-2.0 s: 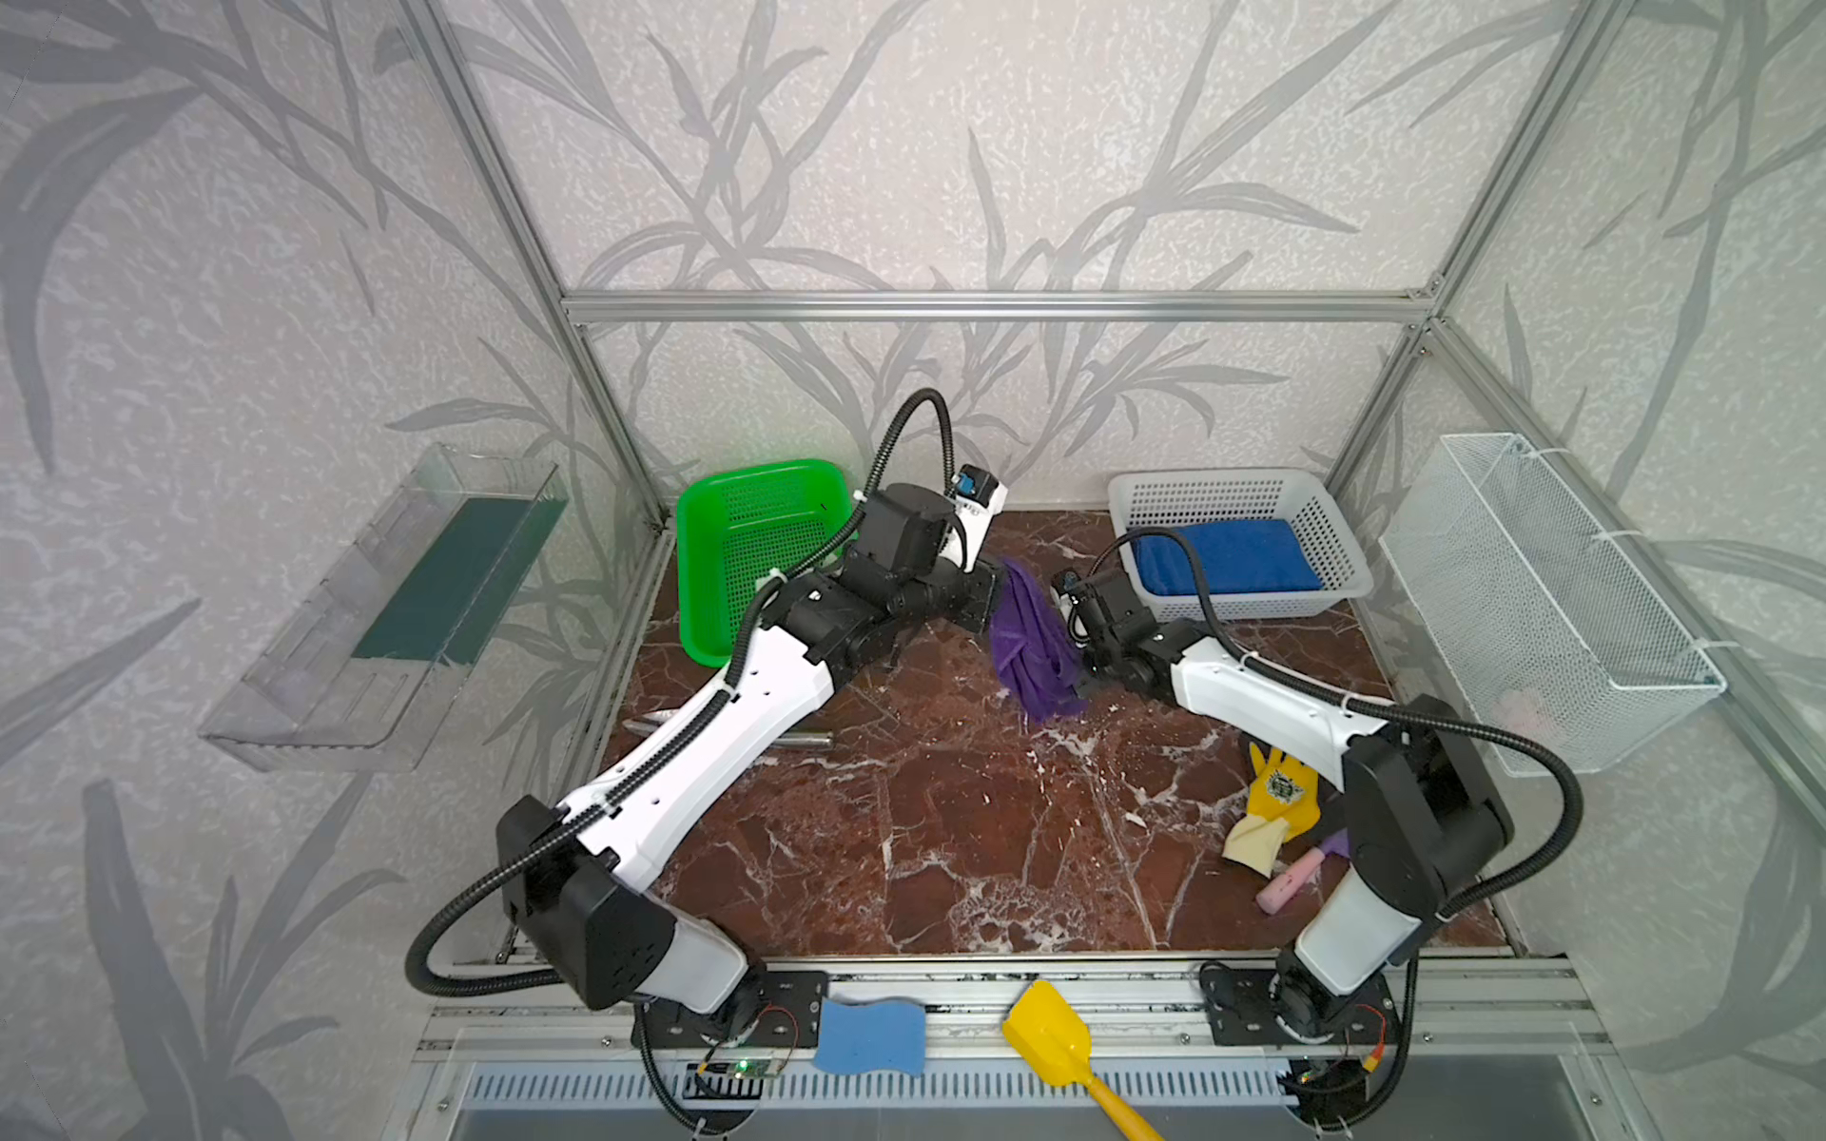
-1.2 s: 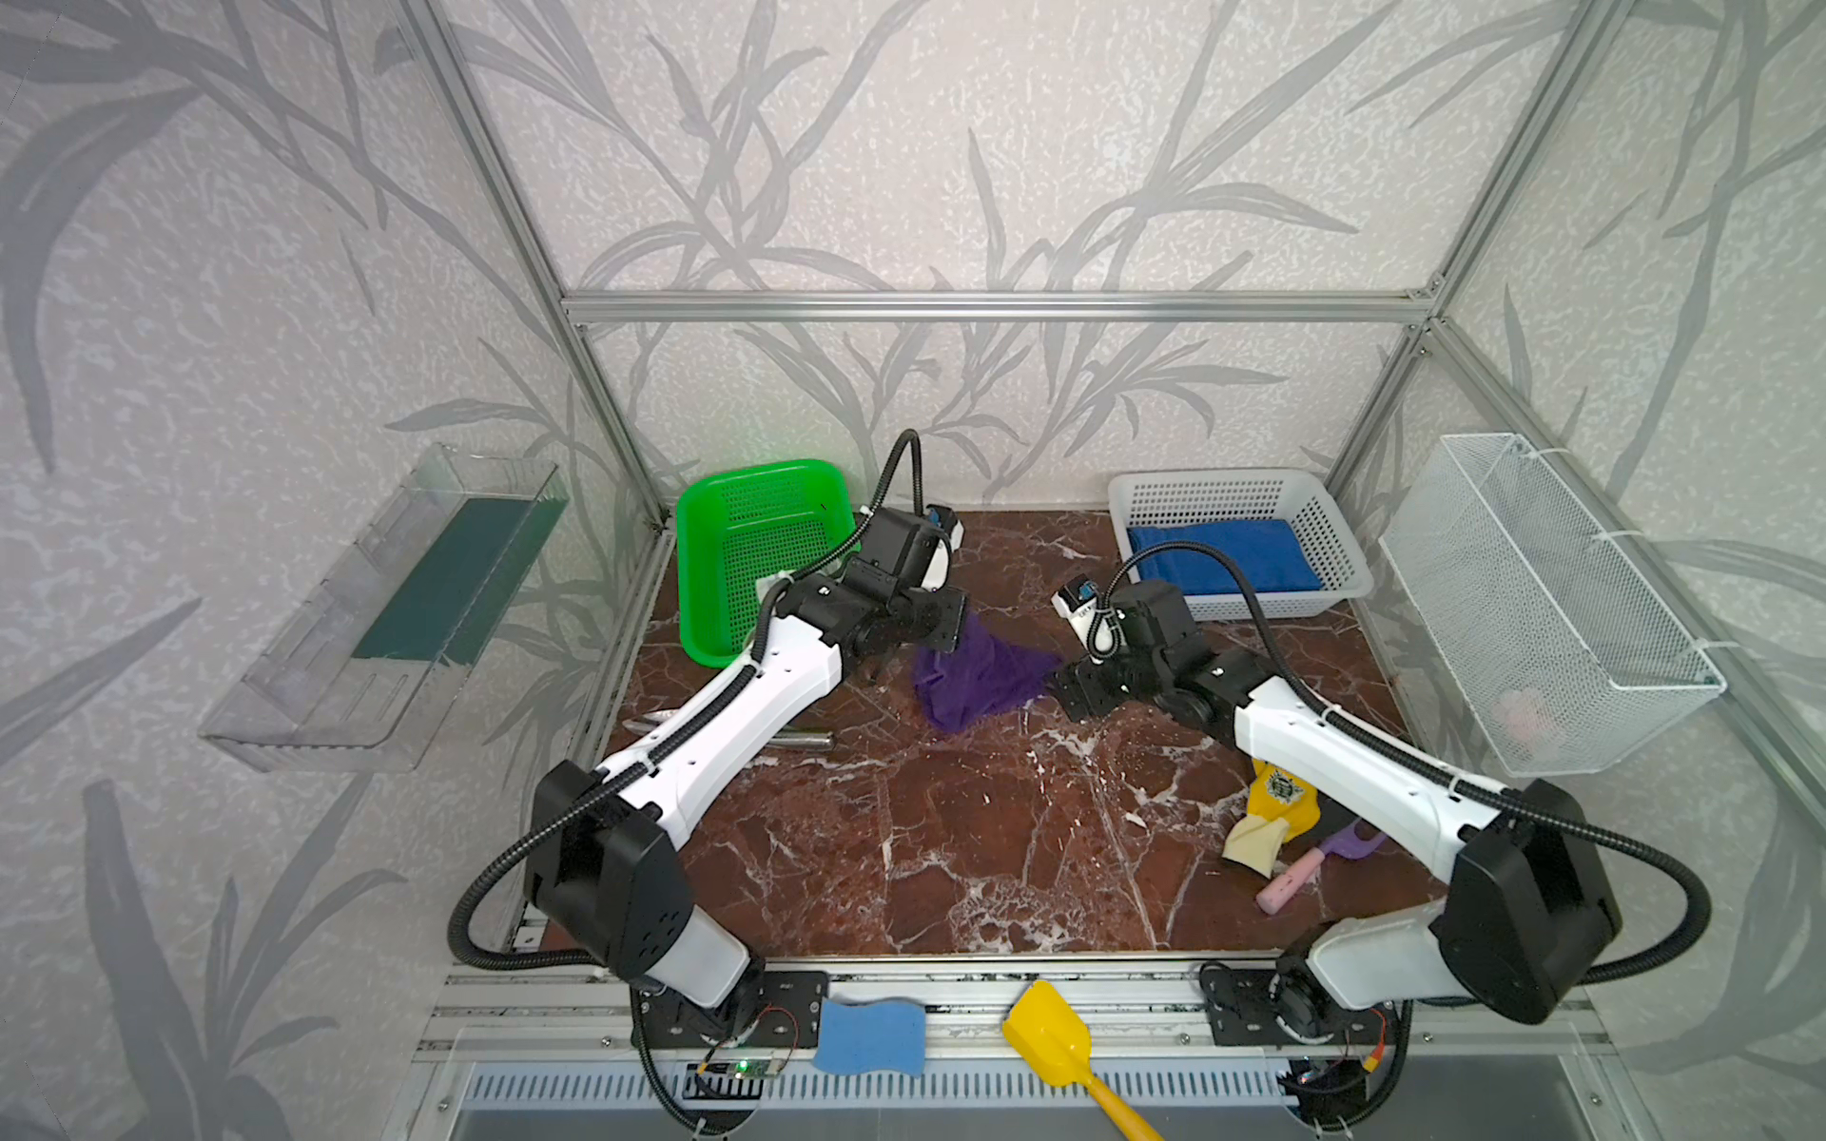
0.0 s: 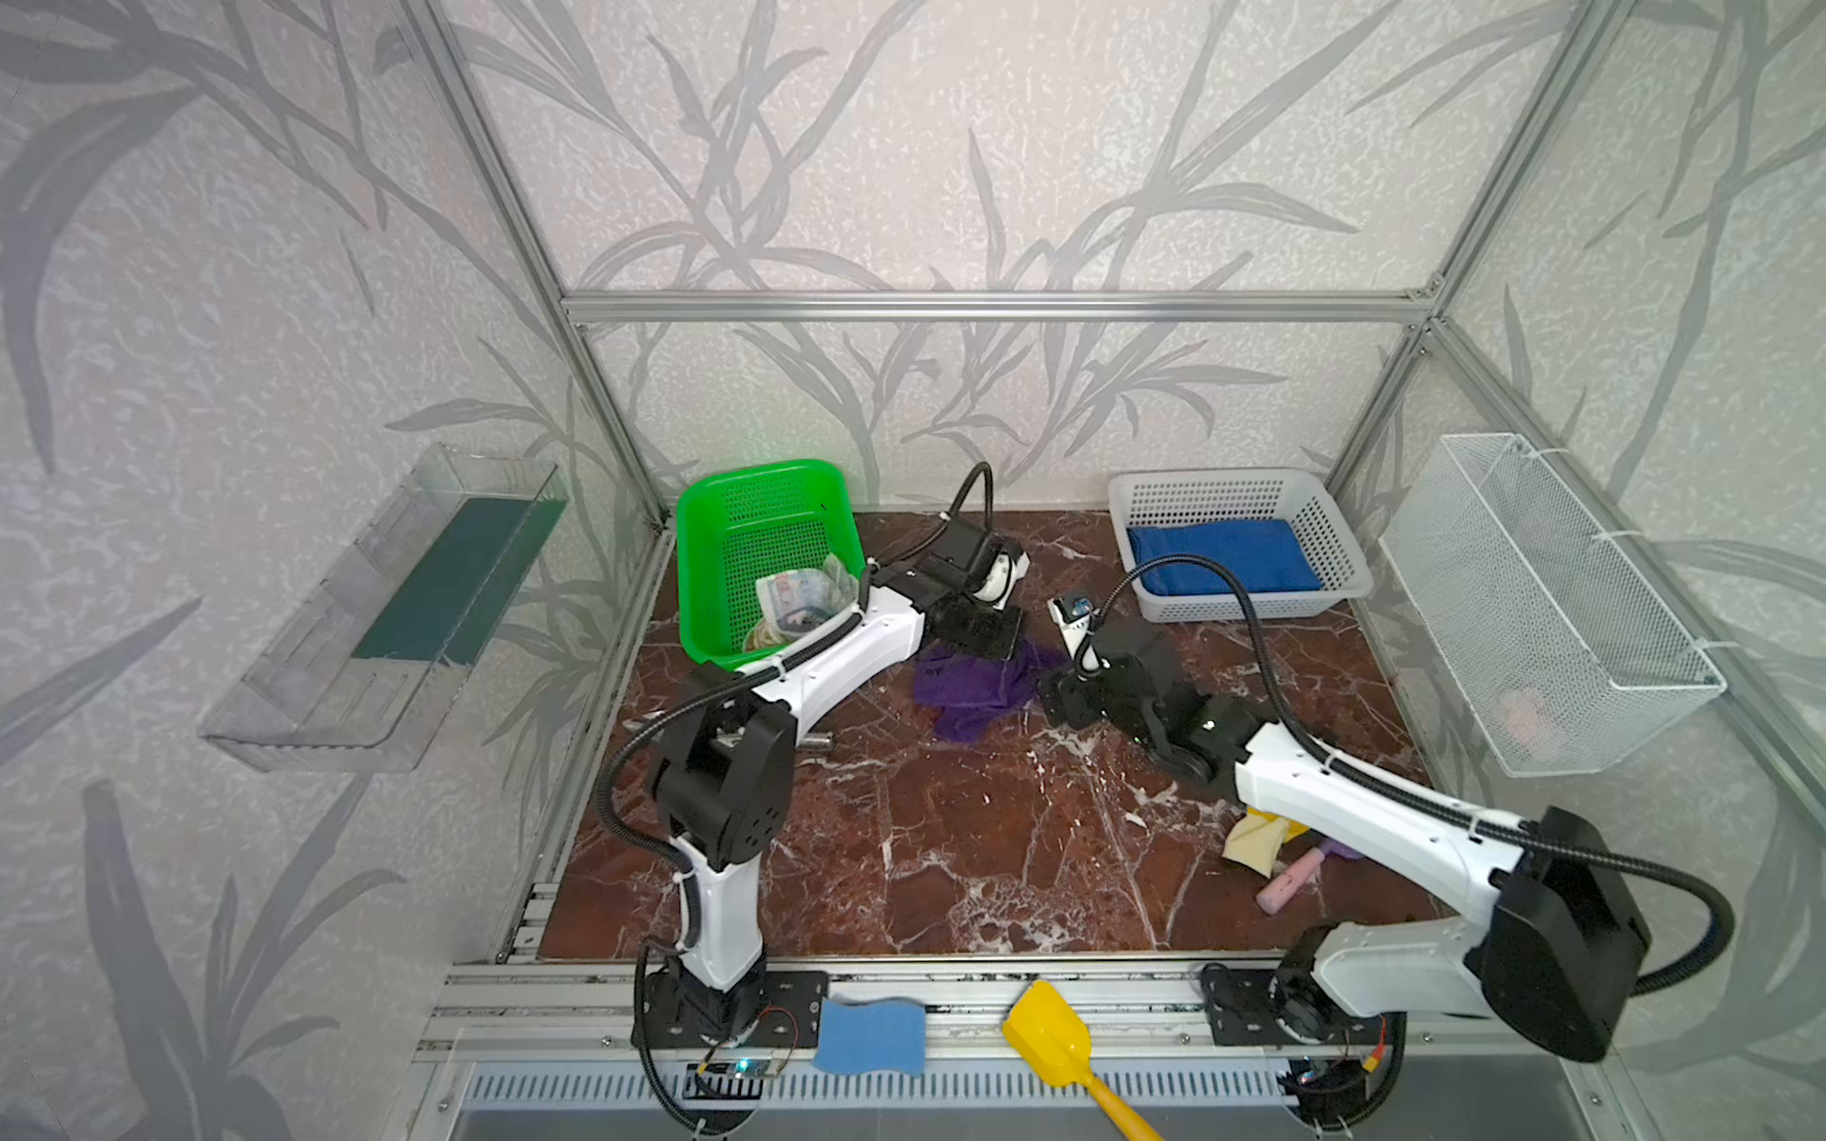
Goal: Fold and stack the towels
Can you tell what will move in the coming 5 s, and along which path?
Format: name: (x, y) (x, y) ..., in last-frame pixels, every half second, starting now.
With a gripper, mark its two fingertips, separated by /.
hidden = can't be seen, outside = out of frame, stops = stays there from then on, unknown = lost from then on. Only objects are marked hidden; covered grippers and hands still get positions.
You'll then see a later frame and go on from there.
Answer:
purple towel: (979, 685) (983, 685) (987, 685) (987, 685) (987, 685) (987, 685) (990, 684) (999, 679) (1010, 670) (1026, 664) (1052, 663)
robot's left gripper: (1024, 644)/(1024, 644) (1002, 648)/(1054, 662) (903, 629)/(959, 631) (882, 642)/(938, 642) (867, 643)/(923, 640) (865, 642)/(921, 640) (865, 647)/(920, 644) (861, 639)/(916, 646) (900, 624)/(950, 652) (956, 635)/(998, 671) (972, 603)/(988, 613)
robot's right gripper: (1034, 669)/(1091, 638) (1080, 702)/(1125, 651) (1059, 755)/(1064, 702) (1030, 742)/(1027, 701) (1035, 750)/(1030, 714) (1040, 737)/(1037, 717) (1038, 718)/(1038, 718) (1061, 619)/(1061, 619) (1068, 601)/(1069, 601) (1073, 595)/(1073, 595) (1096, 568)/(1096, 568)

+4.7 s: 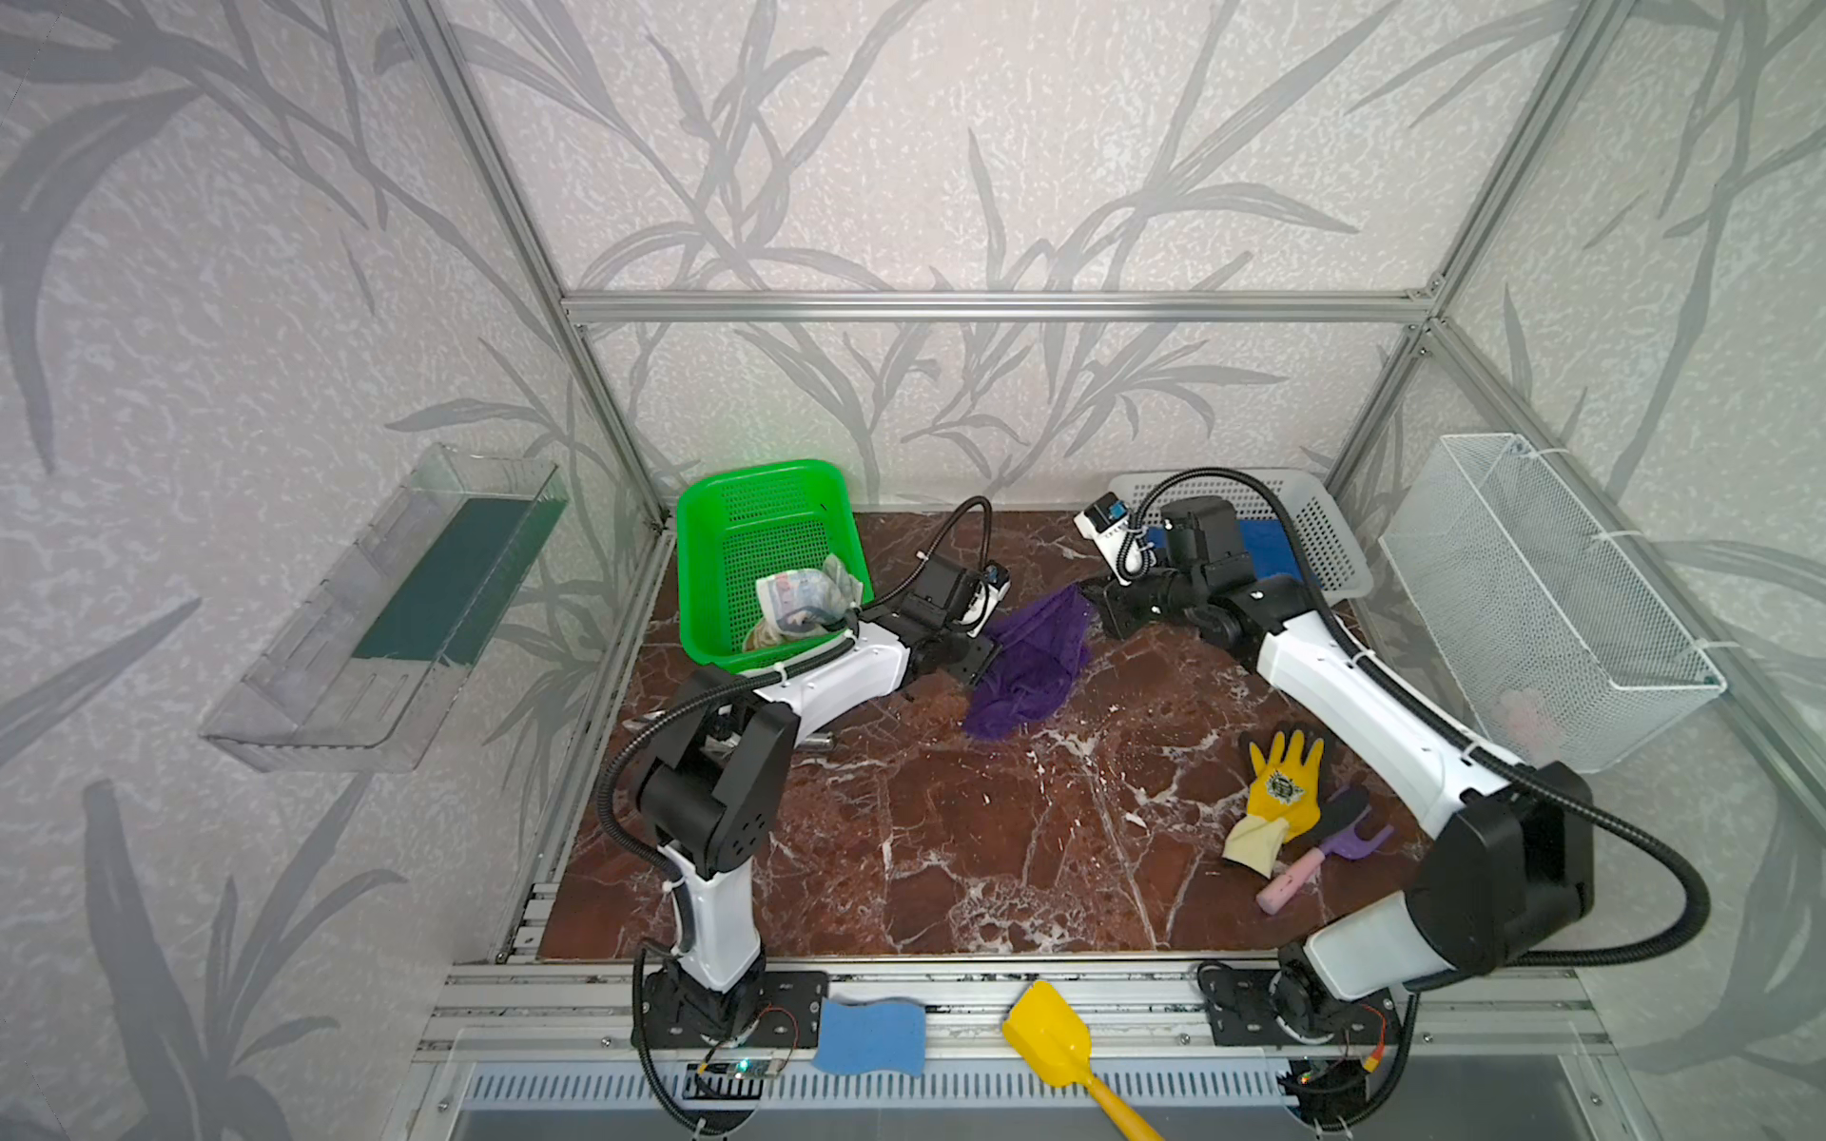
purple towel: (1033, 662) (1065, 664) (1077, 668) (1067, 670) (1057, 671) stops
robot's left gripper: (960, 628)/(993, 653) (976, 600)/(993, 611) (967, 635)/(995, 662) (984, 620)/(1013, 646) (982, 610)/(1018, 639) (992, 610)/(1028, 639) (999, 613)/(1034, 639) (994, 620)/(1026, 642) (990, 629)/(1020, 650) (977, 647)/(1003, 667) (968, 662)/(996, 684)
robot's right gripper: (1080, 585)/(1080, 585) (1099, 568)/(1099, 568) (1086, 585)/(1086, 585) (1070, 577)/(1070, 577) (1027, 582)/(1027, 582) (1027, 581)/(1027, 581) (1029, 582)/(1029, 581) (1051, 587)/(1051, 587) (1060, 585)/(1060, 585) stops

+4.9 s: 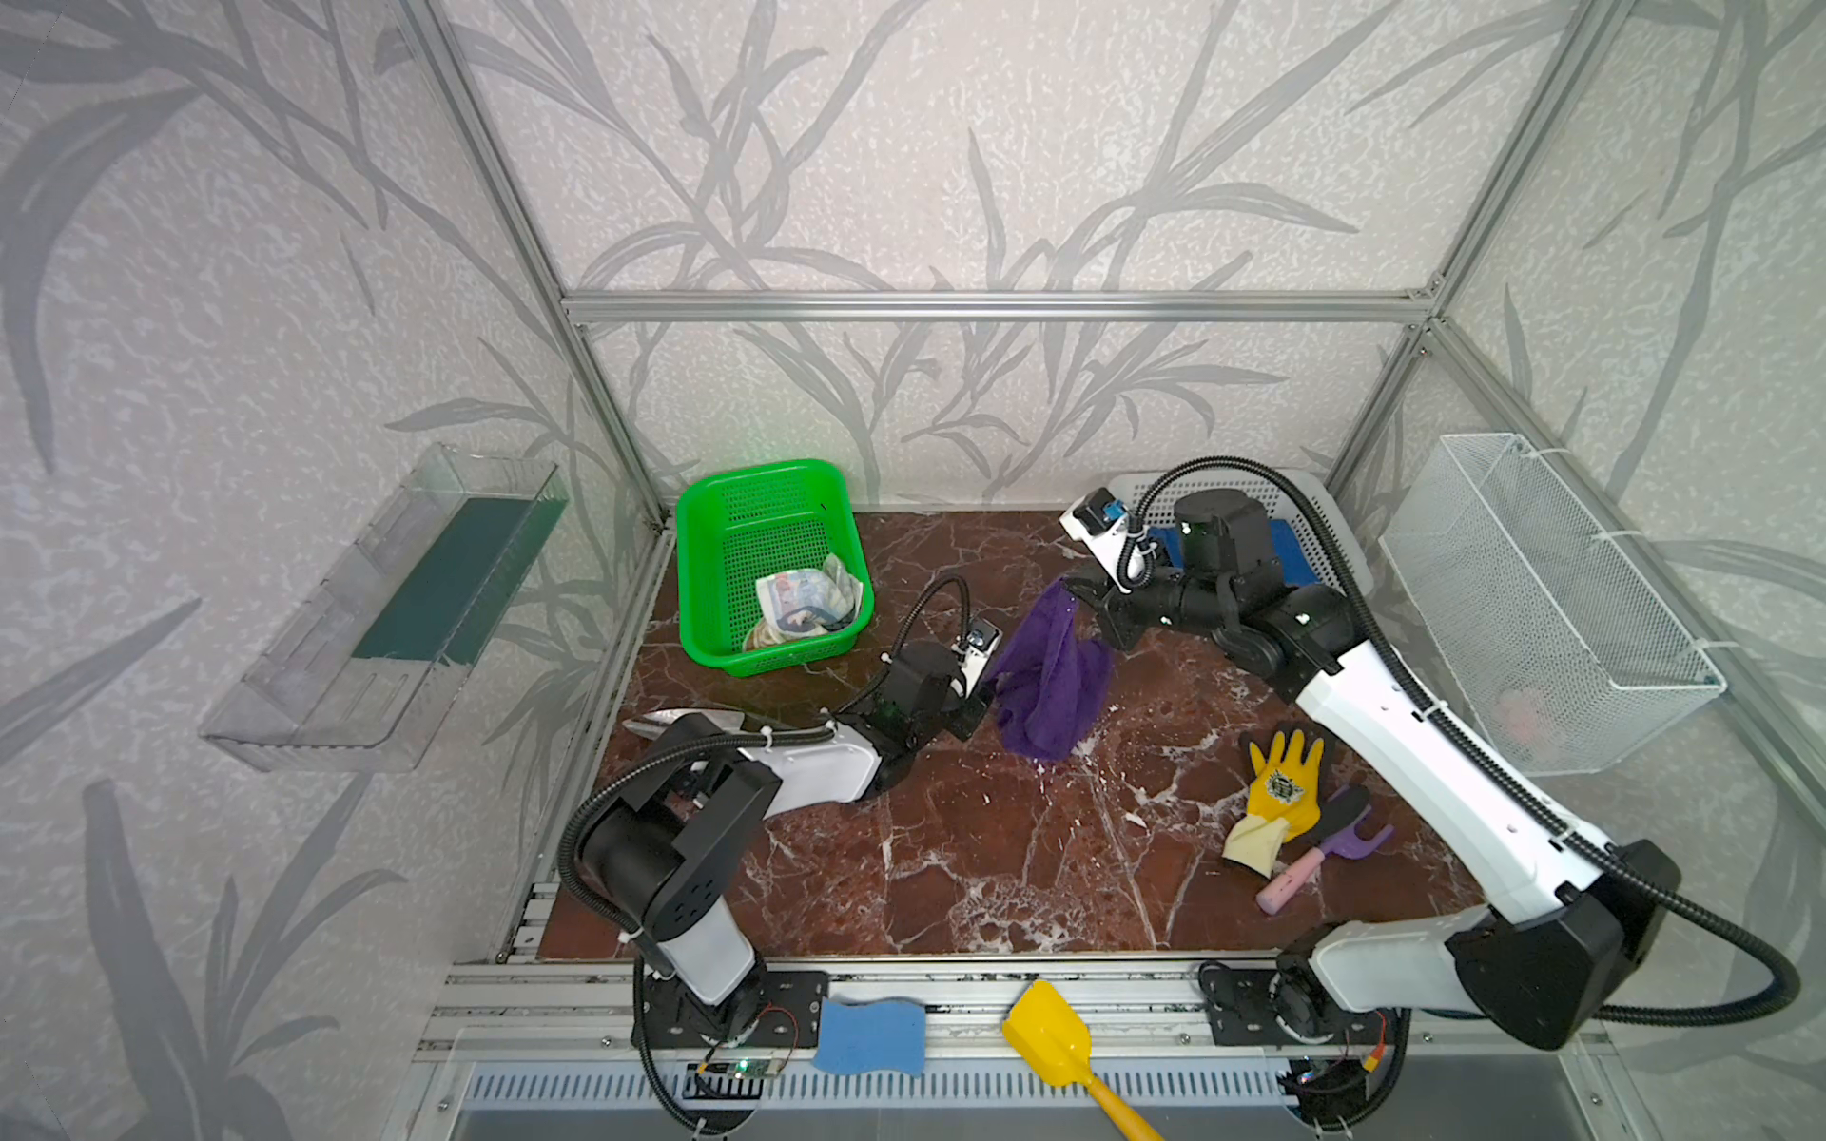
purple towel: (1050, 676) (1048, 676) (1046, 655) (1034, 607) (1011, 551) (1030, 644) (1033, 676) (1016, 627) (1008, 614) (1007, 632) (1007, 652)
robot's left gripper: (970, 662)/(997, 684) (967, 672)/(988, 688) (964, 644)/(964, 644) (937, 498)/(937, 498) (896, 455)/(897, 455) (857, 497)/(857, 497) (875, 495)/(875, 495) (898, 468)/(898, 468) (912, 483)/(912, 483) (911, 513)/(911, 513) (909, 564)/(909, 564)
robot's right gripper: (1064, 580)/(1064, 580) (1065, 579)/(1065, 579) (1082, 563)/(1082, 563) (1129, 483)/(1129, 483) (1155, 442)/(1155, 442) (1226, 496)/(1226, 495) (1217, 485)/(1217, 485) (1136, 453)/(1136, 453) (1101, 480)/(1101, 480) (1098, 515)/(1098, 515) (1104, 558)/(1104, 558)

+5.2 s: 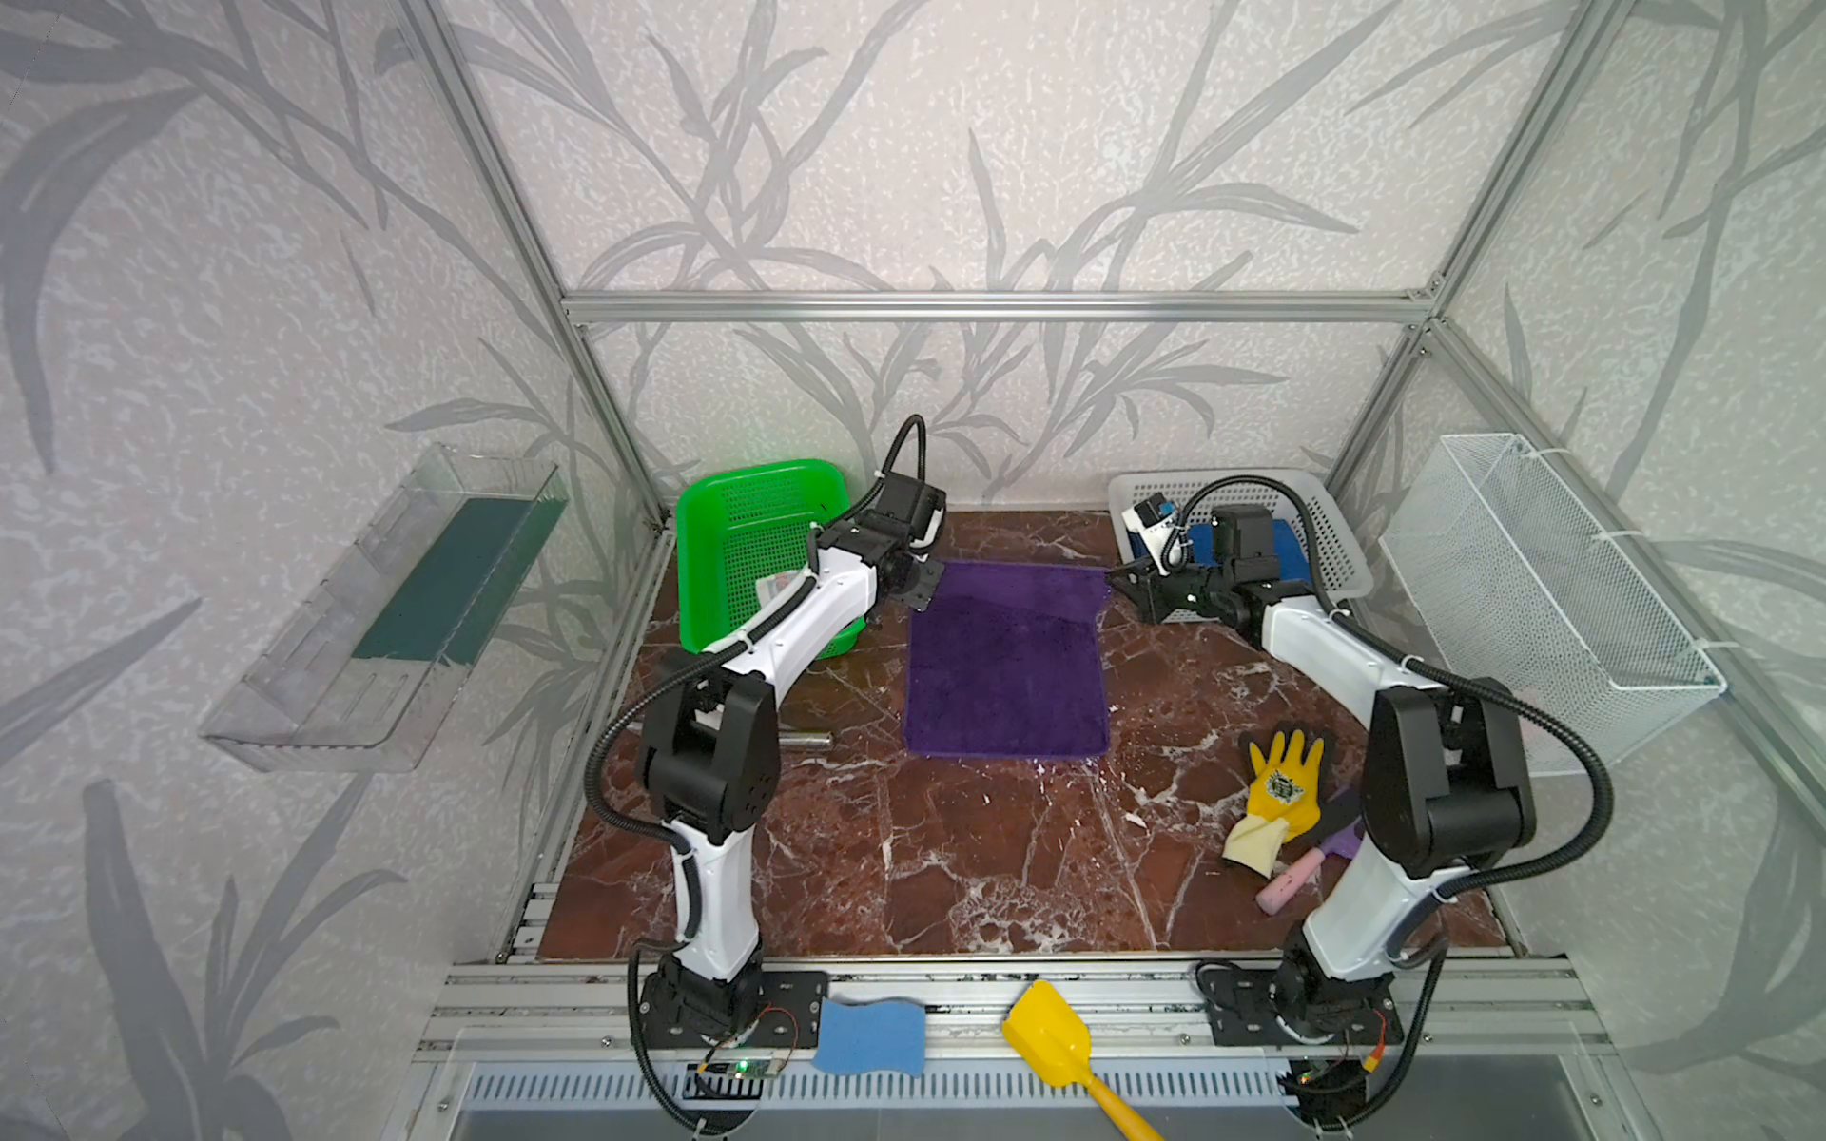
robot's left gripper: (909, 576)/(909, 576) (913, 640)/(913, 640) (912, 666)/(912, 666) (913, 682)/(913, 682) (910, 704)/(910, 704) (909, 716)/(909, 716) (894, 726)/(920, 736) (876, 740)/(905, 750) (880, 715)/(909, 723) (901, 697)/(929, 707) (900, 718)/(927, 727)
robot's right gripper: (1108, 574)/(1108, 574) (1119, 628)/(1119, 628) (1120, 674)/(1120, 674) (1116, 710)/(1116, 710) (1110, 730)/(1110, 730) (1099, 750)/(1099, 750) (1091, 762)/(1102, 758) (1088, 761)/(1101, 756) (1053, 762)/(1065, 757) (1060, 793)/(1072, 788) (1056, 750)/(1067, 745)

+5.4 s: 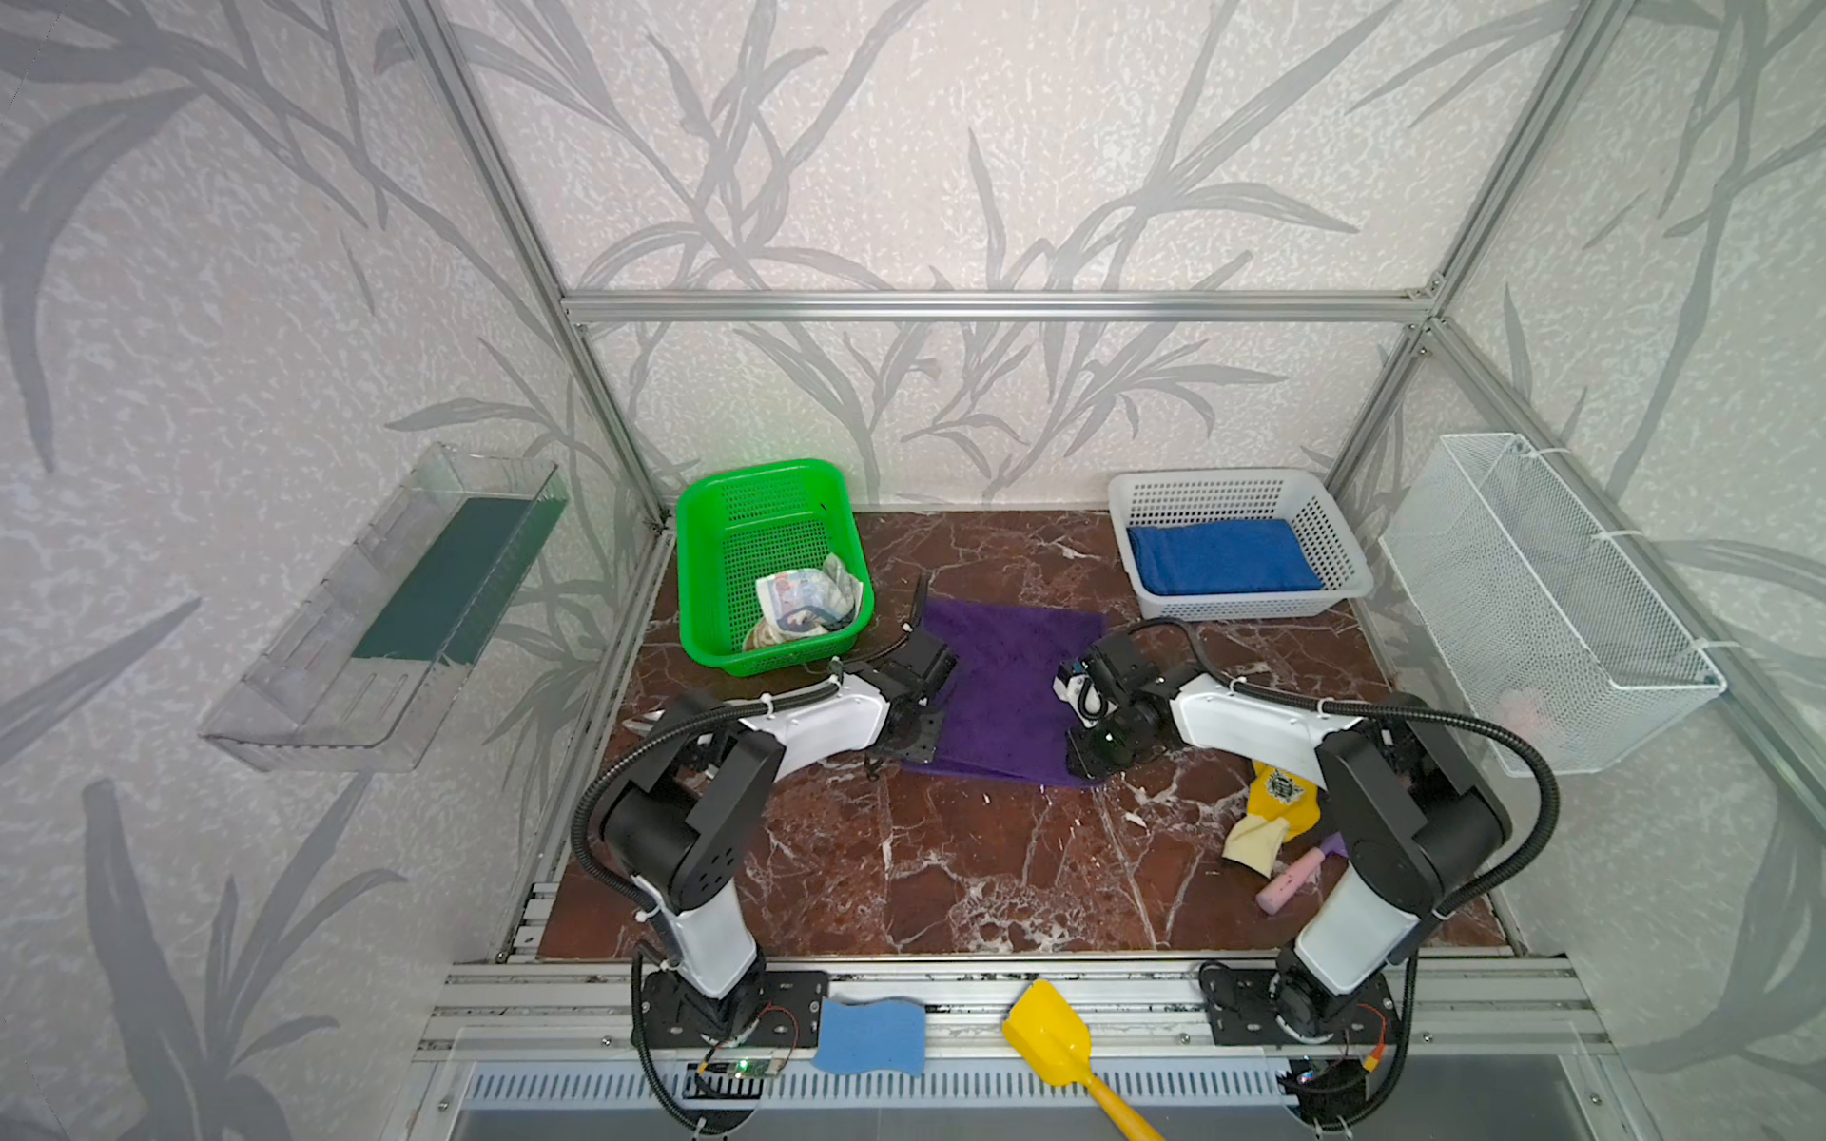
purple towel: (1007, 690) (1009, 706) (1011, 721) stops
robot's left gripper: (895, 736)/(923, 743) (891, 782)/(919, 787) (883, 735)/(920, 747) (889, 633)/(926, 644) (909, 612)/(942, 626) (907, 622)/(937, 636) (902, 638)/(926, 650) (905, 641)/(919, 649) stops
robot's right gripper: (1070, 769)/(1083, 765) (1086, 796)/(1099, 792) (1079, 765)/(1097, 759) (1087, 659)/(1112, 643) (1073, 631)/(1088, 605) (1076, 642)/(1086, 617) (1078, 639)/(1087, 614) (1084, 641)/(1092, 616) (1082, 647)/(1088, 625) (1078, 641)/(1080, 634) (1074, 638)/(1074, 638)

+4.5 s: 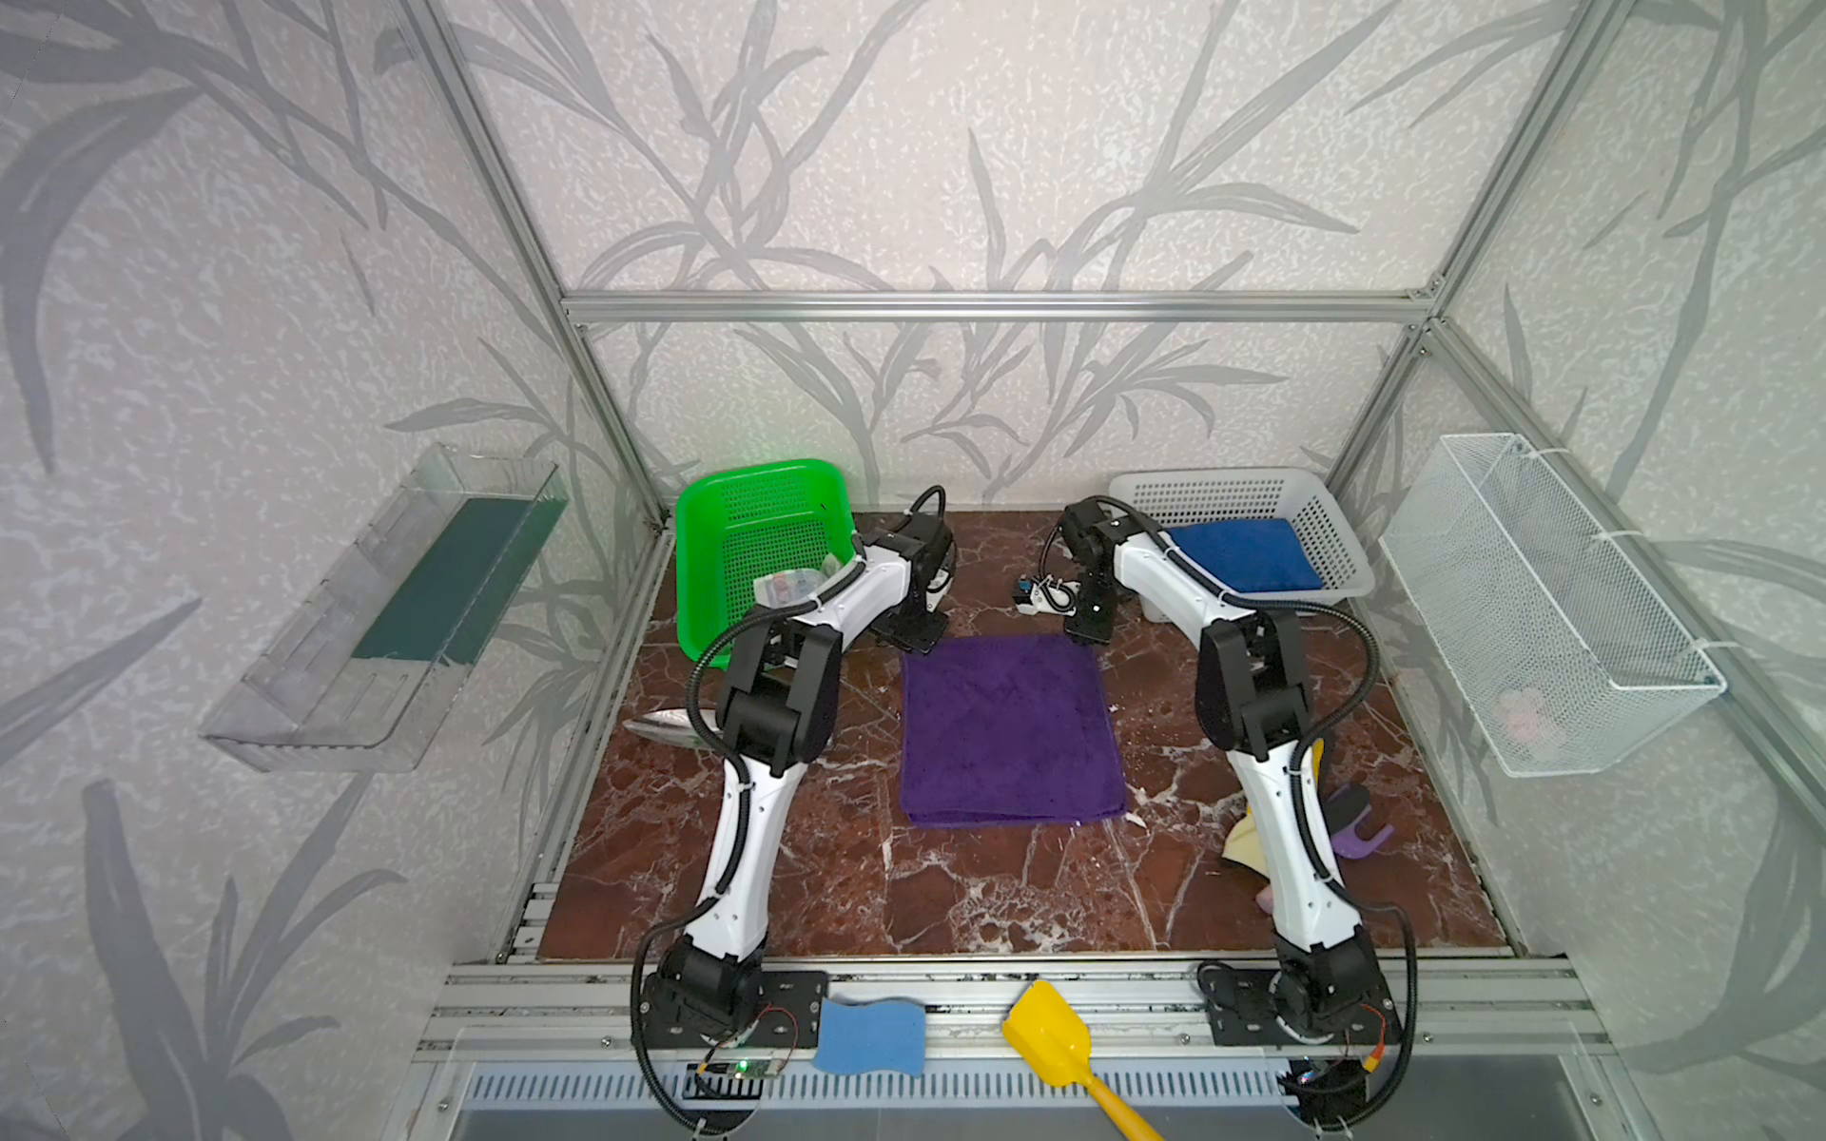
robot's left gripper: (912, 646)/(912, 646) (911, 646)/(911, 646) (904, 632)/(904, 632) (903, 613)/(903, 613) (899, 622)/(899, 622) (906, 645)/(906, 645) (907, 667)/(907, 667) (903, 697)/(903, 697) (911, 722)/(911, 722) (914, 748)/(917, 749) (898, 764)/(922, 776)
robot's right gripper: (1078, 641)/(1080, 634) (1074, 638)/(1074, 638) (1080, 625)/(1080, 625) (1080, 611)/(1080, 610) (1090, 619)/(1090, 619) (1102, 653)/(1102, 653) (1109, 689)/(1109, 689) (1103, 739)/(1103, 739) (1109, 756)/(1109, 755) (1109, 774)/(1110, 772) (1114, 780)/(1127, 757)

